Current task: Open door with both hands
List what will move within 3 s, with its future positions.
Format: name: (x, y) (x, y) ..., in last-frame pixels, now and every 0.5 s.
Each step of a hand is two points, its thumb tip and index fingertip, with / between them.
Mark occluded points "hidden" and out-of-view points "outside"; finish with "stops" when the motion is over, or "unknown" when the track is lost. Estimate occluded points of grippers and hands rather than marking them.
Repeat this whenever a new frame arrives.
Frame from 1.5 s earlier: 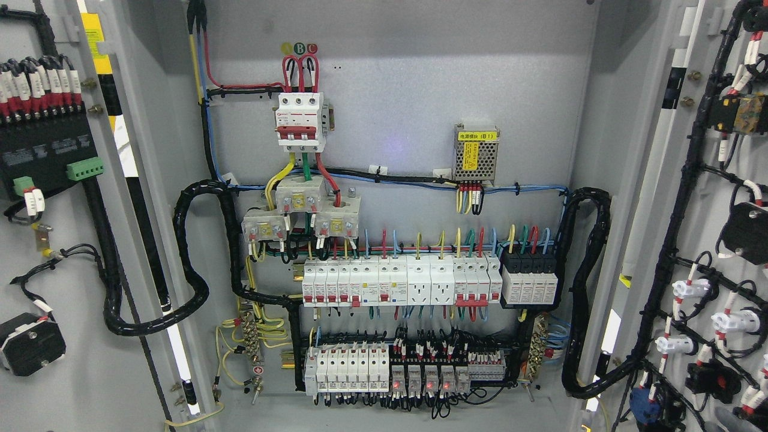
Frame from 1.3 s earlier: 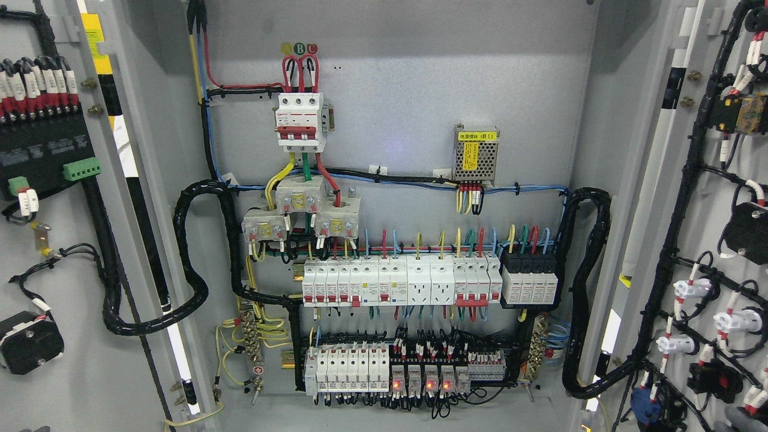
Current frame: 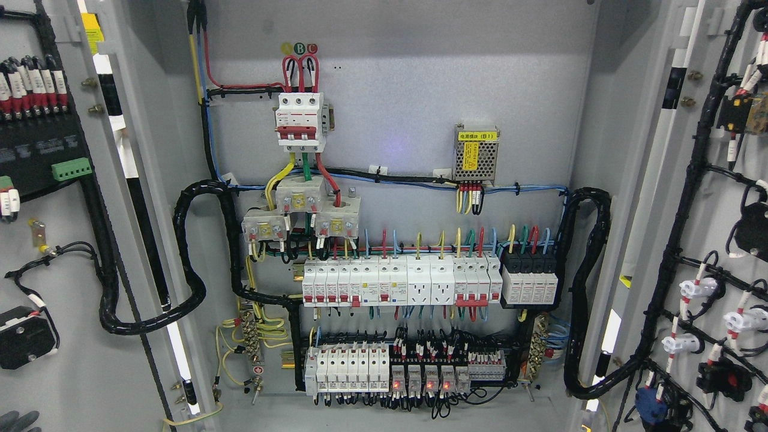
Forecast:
left robot hand: (38, 431)/(35, 414) (49, 431)/(43, 416) (86, 430)/(84, 414) outside outside outside outside

